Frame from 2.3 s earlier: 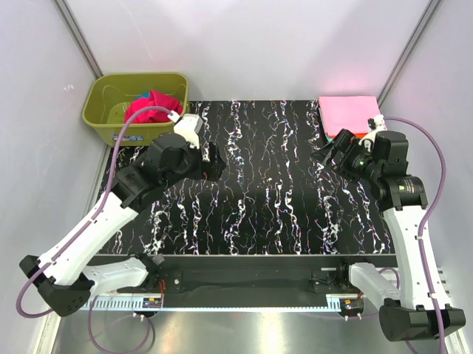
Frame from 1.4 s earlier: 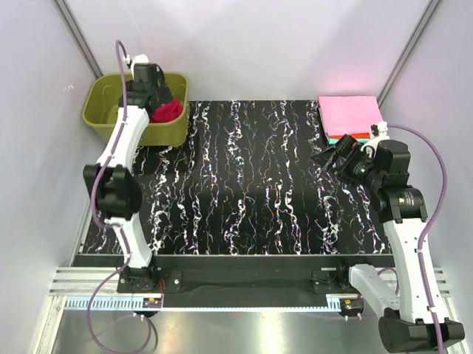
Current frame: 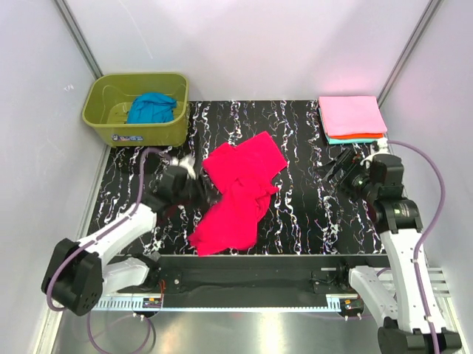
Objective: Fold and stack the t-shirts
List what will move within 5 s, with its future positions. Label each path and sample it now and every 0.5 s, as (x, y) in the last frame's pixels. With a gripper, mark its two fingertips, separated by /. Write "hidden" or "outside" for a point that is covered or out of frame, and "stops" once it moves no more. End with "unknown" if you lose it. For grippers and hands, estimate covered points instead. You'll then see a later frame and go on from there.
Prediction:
red t-shirt: (239, 192) (239, 194) (239, 194) (240, 194) (253, 195) (257, 195) (257, 195) (259, 189) (258, 172) (245, 175) (237, 183)
left gripper: (216, 202)/(208, 184) (205, 219)/(199, 196) (201, 225)/(200, 206) (208, 228)/(213, 223) (254, 210)/(250, 191) (249, 184)/(242, 162) (228, 175)/(229, 165) (220, 163)/(225, 160) (210, 167)/(213, 164) (197, 205)/(205, 201) (192, 188)/(189, 171)
right gripper: (315, 170)/(329, 181) (300, 168)/(310, 181) (290, 168)/(298, 182) (284, 177)/(293, 190) (291, 200)/(304, 214) (298, 215)/(308, 234) (299, 225)/(305, 242) (306, 203)/(310, 211) (329, 183)/(331, 187) (336, 197)/(338, 202) (331, 201)/(334, 211)

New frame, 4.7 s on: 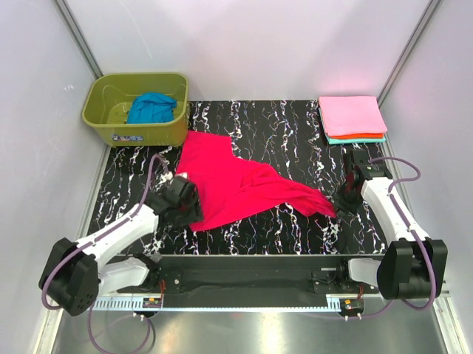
red t-shirt: (238, 183) (236, 183) (236, 183) (236, 183) (237, 183) (237, 183) (235, 181) (238, 173) (247, 165) (244, 192) (244, 193)
left gripper: (192, 223)/(202, 218) (191, 174)/(187, 156) (189, 167)/(202, 161) (188, 169)/(200, 164) (190, 170)/(199, 168) (191, 163)/(195, 161) (176, 157)/(179, 154) (145, 145)/(147, 142) (127, 134)/(128, 131) (151, 187)/(153, 183) (153, 188)/(155, 184)
right gripper: (333, 206)/(336, 212) (329, 199)/(333, 210) (326, 199)/(330, 209) (326, 199)/(330, 209) (328, 204)/(331, 211) (330, 205)/(332, 209) (336, 196)/(338, 201) (351, 173)/(352, 177) (356, 165)/(359, 171) (322, 226)/(329, 236) (315, 229)/(323, 243)

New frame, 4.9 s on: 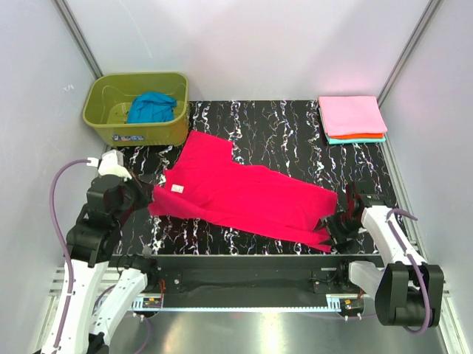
red t-shirt: (244, 193) (244, 193) (244, 193) (243, 192) (242, 178) (245, 152) (249, 195) (264, 121) (272, 112) (267, 159) (259, 171)
left gripper: (153, 189)/(154, 185) (154, 186)/(155, 182) (154, 183)/(156, 179) (155, 182)/(156, 179) (146, 159)/(147, 156) (104, 108)/(105, 104) (96, 107)/(97, 103) (118, 60)/(119, 56) (154, 99)/(155, 95) (173, 174)/(175, 170) (164, 180)/(165, 177)
right gripper: (314, 229)/(322, 243) (319, 229)/(324, 242) (323, 229)/(327, 241) (328, 225)/(330, 232) (353, 180)/(354, 186) (412, 137)/(412, 141) (409, 132)/(409, 137) (419, 88)/(418, 93) (395, 114)/(395, 119) (359, 176)/(360, 180) (355, 176)/(357, 180)

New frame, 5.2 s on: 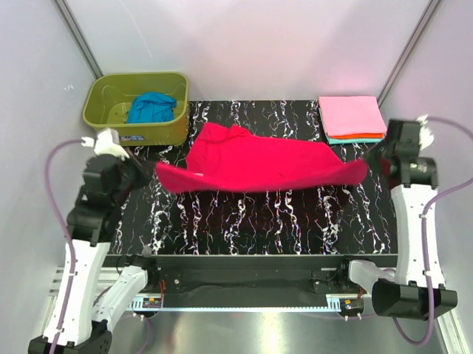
red t-shirt: (257, 162) (234, 153) (263, 195) (273, 120) (260, 93) (256, 150) (257, 179) stops
left gripper: (155, 166)/(157, 162) (75, 126)/(76, 122) (110, 86)/(110, 83) (149, 38)/(149, 34) (120, 75)/(120, 71) (143, 148)/(145, 144) (158, 183)/(160, 180) (166, 181)/(167, 177) (172, 173)/(173, 169) (173, 164)/(173, 160) (176, 164)/(177, 160)
right gripper: (363, 157)/(365, 161) (422, 136)/(422, 140) (401, 107)/(401, 112) (402, 54)/(400, 60) (413, 63)/(411, 68) (375, 147)/(375, 151) (355, 196)/(357, 200) (349, 199)/(351, 203) (344, 196)/(346, 200) (341, 194)/(343, 198) (340, 196)/(342, 199)

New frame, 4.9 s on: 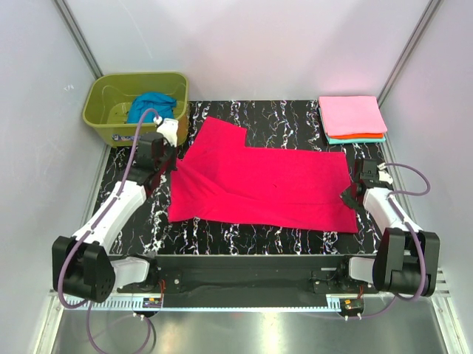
left gripper: (176, 163)/(177, 159) (176, 169)/(177, 165) (174, 175)/(175, 172) (174, 176)/(175, 173) (174, 174)/(177, 170) (189, 163)/(187, 156) (199, 156)/(191, 150) (189, 169)/(192, 153) (175, 205)/(187, 198) (175, 205)/(187, 198) (181, 198)/(192, 190)
right gripper: (340, 195)/(342, 199) (341, 197)/(343, 200) (341, 197)/(344, 200) (344, 193)/(346, 197) (342, 190)/(345, 195) (340, 176)/(348, 185) (333, 174)/(344, 185) (326, 186)/(331, 196) (325, 198)/(330, 206) (332, 195)/(336, 204) (335, 196)/(339, 205)

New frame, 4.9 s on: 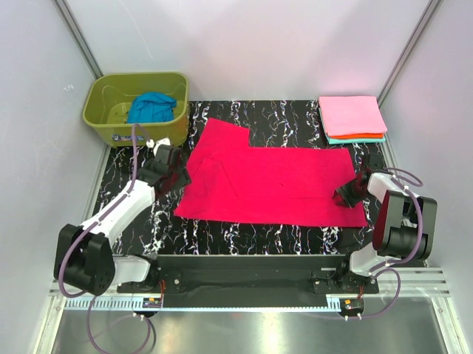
left gripper: (180, 190)/(191, 181) (185, 209)/(196, 202) (193, 203)/(205, 196) (189, 206)/(200, 200) (186, 207)/(197, 202) (186, 207)/(197, 202) (186, 205)/(196, 200) (184, 203)/(195, 196) (188, 208)/(199, 203) (185, 204)/(197, 196) (195, 192)/(208, 187)
right gripper: (333, 195)/(337, 204) (324, 187)/(331, 195) (281, 158)/(293, 164) (237, 155)/(249, 158) (226, 169)/(235, 170) (225, 173)/(230, 174) (229, 171)/(234, 171) (230, 178)/(236, 178) (240, 203)/(245, 203) (262, 194)/(267, 195) (296, 185)/(300, 188)

